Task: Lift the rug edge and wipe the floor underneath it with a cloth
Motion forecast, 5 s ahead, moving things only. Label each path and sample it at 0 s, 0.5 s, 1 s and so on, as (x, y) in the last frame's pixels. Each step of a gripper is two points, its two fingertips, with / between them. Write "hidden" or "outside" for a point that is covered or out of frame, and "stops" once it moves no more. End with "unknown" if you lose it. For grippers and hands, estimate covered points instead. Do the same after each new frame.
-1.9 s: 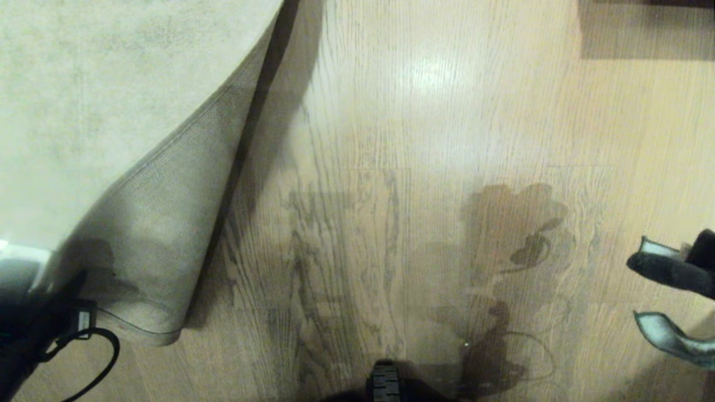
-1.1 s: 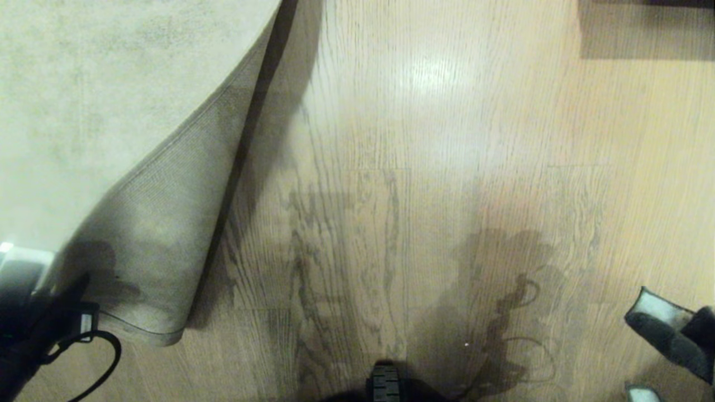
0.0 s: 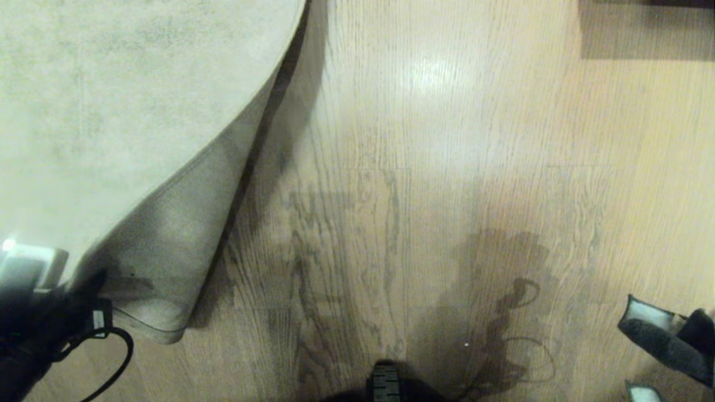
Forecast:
light grey rug: (124, 138) (130, 138) (137, 137) (142, 137) (161, 157) (168, 164) stops
robot's left gripper: (108, 281)/(115, 282) (119, 276)/(126, 277) (102, 269)/(151, 273) (77, 257)/(148, 264) (47, 236)/(136, 244) (61, 245)/(148, 255) (128, 298)/(177, 308) (200, 393)/(201, 394) (247, 366)/(248, 367) (304, 339)/(305, 341) (298, 331)/(299, 332)

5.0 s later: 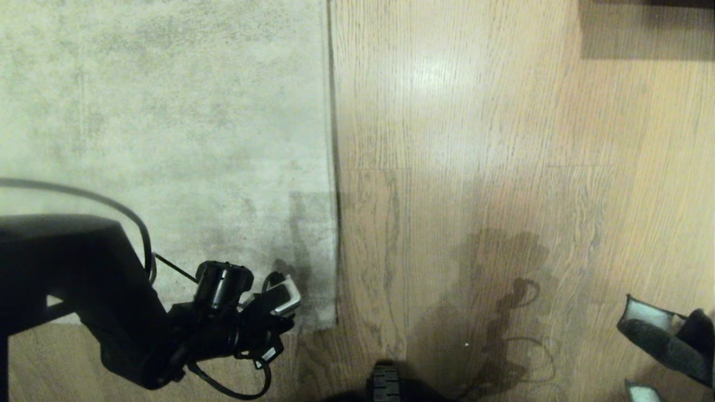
robot's left gripper: (298, 331)/(299, 332) (300, 307)/(301, 308) (303, 299)/(304, 300) (264, 275)/(265, 276) (179, 275)/(180, 276) (133, 348)/(135, 349) outside outside outside outside outside

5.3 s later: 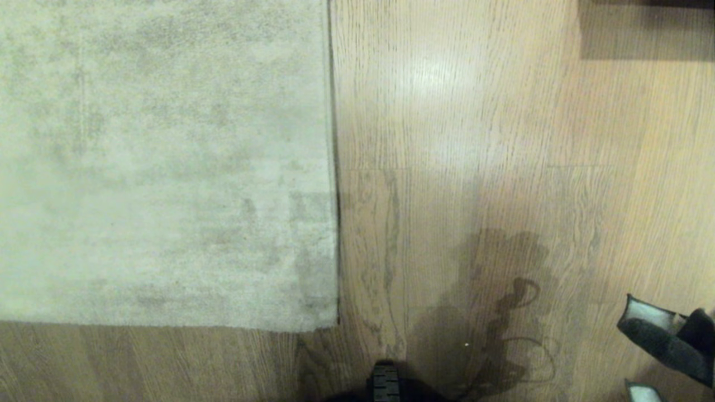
light grey rug: (168, 163) (168, 163) (168, 163) (168, 163) (168, 164) (159, 165) (151, 165) stops
dark grey cloth: (673, 347) (673, 347) (673, 347) (673, 347) (672, 348) (674, 347) (674, 347) (671, 347) (671, 347) (673, 344) (671, 317)

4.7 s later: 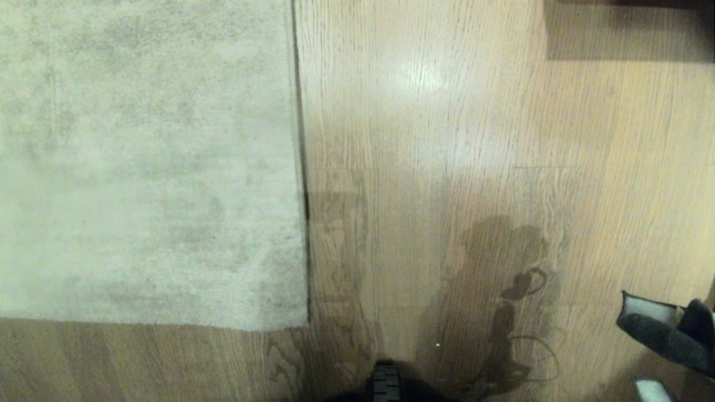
dark grey cloth: (674, 342) (669, 296) (654, 238) (642, 190) (646, 180) (645, 182) (639, 182) stops
robot's right gripper: outside outside (693, 254)/(698, 255) (675, 182)/(680, 183) (692, 187)/(697, 188) (686, 196)/(691, 196) (670, 197)/(712, 204) (670, 197)/outside (687, 239)/outside outside outside

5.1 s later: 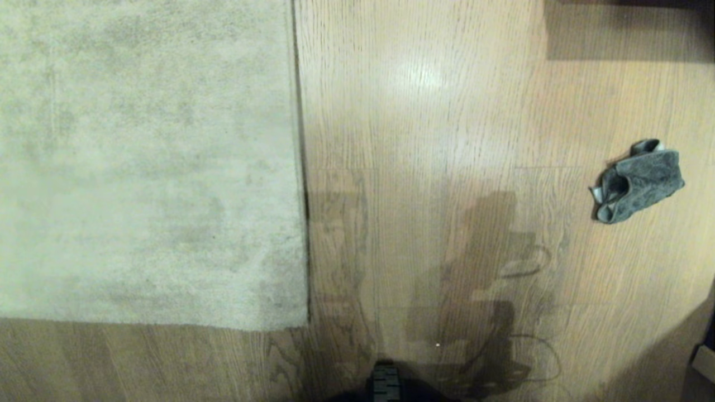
light grey rug: (152, 164) (152, 164) (152, 164) (152, 164) (152, 164) (152, 164) (153, 166) (156, 168) (158, 171) (161, 176) (163, 181)
dark grey cloth: (638, 182) (638, 182) (638, 182) (638, 182) (638, 182) (637, 182) (628, 187) (603, 200) (586, 212) (569, 225) (556, 239)

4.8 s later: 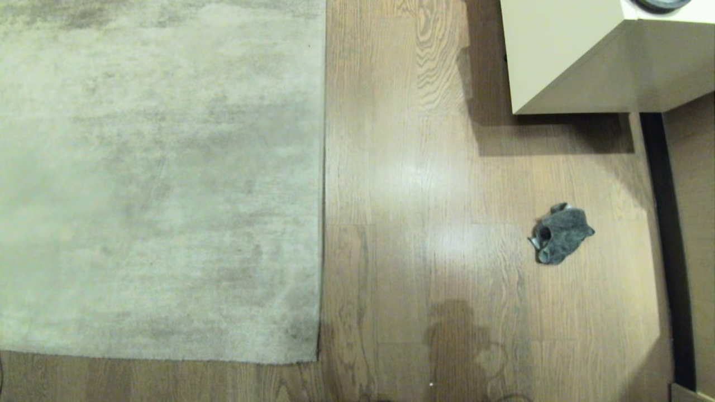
light grey rug: (162, 179) (164, 185) (168, 193) (177, 207) (183, 220) (185, 232) (187, 248) (188, 267) (189, 276) stops
dark grey cloth: (560, 233) (549, 248) (540, 262) (532, 277) (526, 292) (521, 308) (518, 325) (516, 340) (515, 349) stops

